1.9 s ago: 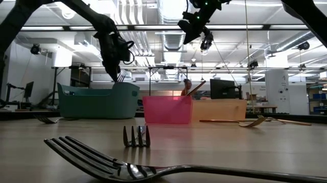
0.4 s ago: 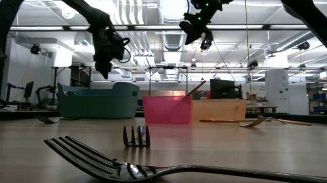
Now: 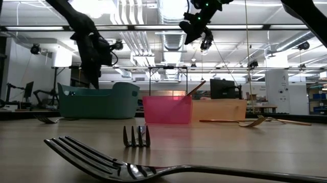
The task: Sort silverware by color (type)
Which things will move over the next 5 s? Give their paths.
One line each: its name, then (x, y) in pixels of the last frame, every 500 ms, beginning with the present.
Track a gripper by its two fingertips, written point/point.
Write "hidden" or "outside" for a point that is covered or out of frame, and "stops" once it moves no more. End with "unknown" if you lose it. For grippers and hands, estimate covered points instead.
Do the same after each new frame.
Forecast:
robot's left gripper: (97, 88)/(97, 88) (98, 96)/(97, 95) (103, 100)/(102, 99) (106, 103)/(105, 102) (103, 112)/(102, 112) (102, 116)/(101, 116) (102, 116)/(102, 116) (102, 109)/(102, 109) (105, 101)/(105, 101) (101, 103)/(101, 103) (99, 114)/(99, 113)
robot's right gripper: (185, 45)/(185, 45) (184, 44)/(184, 44) (184, 47)/(184, 47) (185, 52)/(185, 52) stops

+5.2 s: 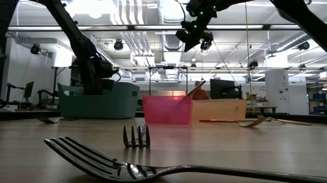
robot's left gripper: (99, 115)/(99, 115) (99, 117)/(99, 116) (100, 116)/(100, 116) (101, 115)/(101, 115) (107, 106)/(107, 106) (105, 103)/(105, 103) (110, 91)/(110, 91) (109, 91)/(109, 91) (119, 84)/(119, 84) (117, 76)/(117, 76) (120, 64)/(120, 64)
robot's right gripper: (185, 52)/(185, 52) (193, 42)/(193, 42) (181, 39)/(181, 39) (180, 39)/(180, 39) (179, 40)/(179, 40) (180, 41)/(180, 41) (179, 40)/(179, 40) (177, 39)/(177, 39) (186, 40)/(186, 40) (188, 35)/(188, 35) (198, 41)/(198, 41)

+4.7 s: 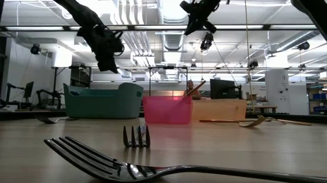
gold fork: (285, 121) (285, 121) (285, 121) (285, 121) (285, 121) (285, 121) (285, 121) (286, 121) (287, 121) (283, 114) (262, 96)
robot's left gripper: (117, 72)/(117, 72) (124, 60)/(124, 60) (131, 50)/(131, 50) (132, 51)/(132, 51) (132, 53)/(132, 53) (132, 53)/(132, 53) (130, 55)/(130, 55) (132, 53)/(132, 53) stops
robot's right gripper: (185, 36)/(185, 36) (201, 44)/(201, 44) (227, 52)/(227, 52) (264, 75)/(265, 75) (272, 90)/(276, 90) (270, 108)/(270, 108) (279, 120)/(286, 120) (282, 125)/(289, 125) (284, 126)/(288, 126) (287, 121)/(287, 121) (262, 93)/(263, 93)

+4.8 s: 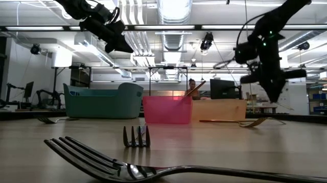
gold fork: (276, 103) (242, 84) (207, 66) (180, 54) (181, 72) (181, 79) (179, 81) (177, 83) (179, 83) (178, 91) (175, 103)
robot's left gripper: (132, 51)/(132, 51) (132, 51)/(132, 51) (132, 51)/(132, 51) (134, 49)/(134, 49) (133, 48)/(133, 48) (132, 47)/(132, 47) (131, 45)/(131, 45) (131, 36)/(131, 36) (130, 32)/(130, 32) (130, 32)/(130, 32) (130, 35)/(130, 35)
robot's right gripper: (274, 104)/(275, 104) (240, 72)/(240, 72) (198, 54)/(199, 54) (177, 56)/(177, 57) (178, 72)/(178, 72) (178, 80)/(179, 80) (175, 84)/(175, 84) (172, 86)/(173, 86) (175, 86)/(176, 86) (174, 84)/(179, 87) (168, 73)/(174, 77)

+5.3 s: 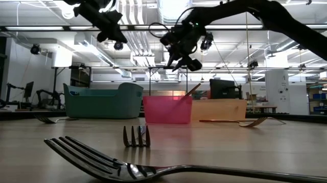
robot's left gripper: (126, 42)/(126, 42) (111, 52)/(111, 52) (85, 46)/(85, 46) (41, 43)/(41, 43) outside (27, 51)/(27, 51) (52, 60)/(52, 60) (28, 73)/(28, 73) outside outside outside
robot's right gripper: (168, 67)/(172, 71) (177, 72)/(180, 74) (174, 67)/(175, 69) (173, 67)/(175, 68) (173, 66)/(174, 68) (172, 66)/(173, 68) (172, 58)/(173, 60) (168, 39)/(170, 42) (163, 32)/(164, 35) stops

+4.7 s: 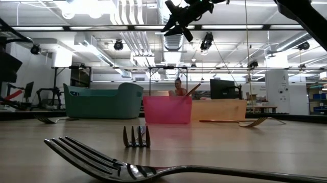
dark silver utensil: hidden hidden hidden hidden hidden hidden hidden hidden (86, 7) (98, 11) (106, 6)
robot's left gripper: outside outside outside outside outside outside outside (34, 34)/(34, 34) (93, 7)/(93, 7) (102, 7)/(102, 7) (109, 2)/(109, 2)
robot's right gripper: (162, 33)/(163, 35) (162, 33)/(163, 35) (162, 33)/(163, 36) (162, 34)/(164, 36) (162, 34)/(164, 36) (162, 34)/(164, 36) (163, 36)/(165, 38) (165, 33)/(167, 35) (164, 33)/(165, 35) (158, 24)/(159, 27) (156, 20)/(157, 23)

